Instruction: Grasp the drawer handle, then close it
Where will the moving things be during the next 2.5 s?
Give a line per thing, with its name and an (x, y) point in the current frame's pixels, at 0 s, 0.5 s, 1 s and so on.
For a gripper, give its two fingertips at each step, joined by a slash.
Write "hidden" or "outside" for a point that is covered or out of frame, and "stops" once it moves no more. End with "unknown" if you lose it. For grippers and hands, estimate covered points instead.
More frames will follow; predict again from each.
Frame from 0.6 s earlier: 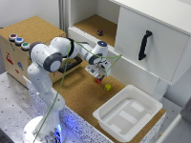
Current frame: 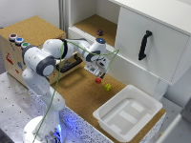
wooden drawer with black handle: (63, 62) (63, 62) (63, 62) (60, 60) (54, 57) (48, 53)
gripper: (100, 74)/(91, 69) (95, 73)/(87, 68) (87, 68)/(84, 66) (79, 64)/(79, 64) (72, 60)/(72, 60) (63, 55)/(63, 55)

